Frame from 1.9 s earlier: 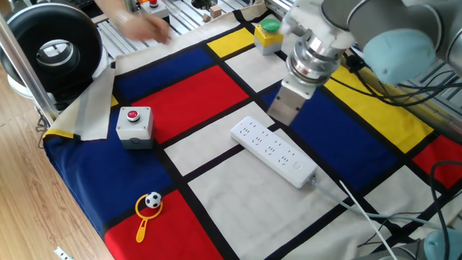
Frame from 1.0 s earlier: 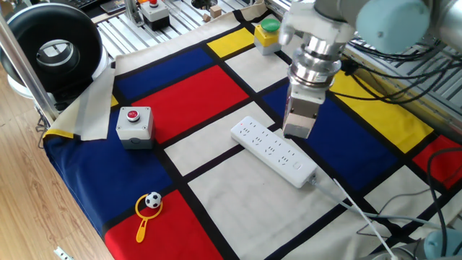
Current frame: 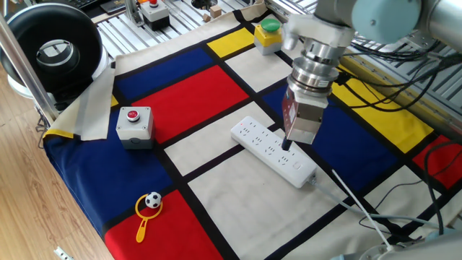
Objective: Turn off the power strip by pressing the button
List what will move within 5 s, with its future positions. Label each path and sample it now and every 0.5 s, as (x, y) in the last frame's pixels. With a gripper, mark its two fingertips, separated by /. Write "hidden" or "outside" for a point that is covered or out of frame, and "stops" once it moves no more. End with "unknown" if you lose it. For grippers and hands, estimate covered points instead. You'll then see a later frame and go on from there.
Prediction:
gripper: (284, 149)/(283, 147) (279, 148)/(279, 147) (286, 151)/(285, 149) (296, 155)/(295, 153) (300, 154)/(298, 152) (298, 156)/(296, 155) (309, 143)/(308, 141) (305, 150)/(304, 148) (296, 154)/(294, 152) (296, 163)/(294, 161) (297, 164)/(295, 163)

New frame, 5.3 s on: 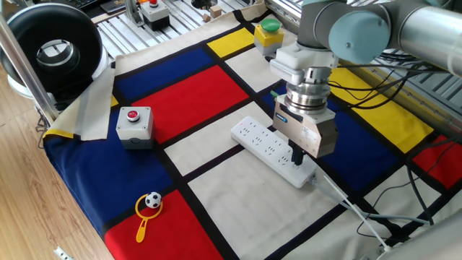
gripper: (296, 164)/(294, 162) (299, 167)/(296, 165) (299, 168)/(297, 167) (299, 169)/(297, 167) (298, 168)/(296, 167) (298, 169)/(296, 168) (299, 169)/(297, 168) (300, 167)/(298, 166) (292, 161)/(291, 160) (267, 129)/(268, 127) (261, 106)/(263, 104)

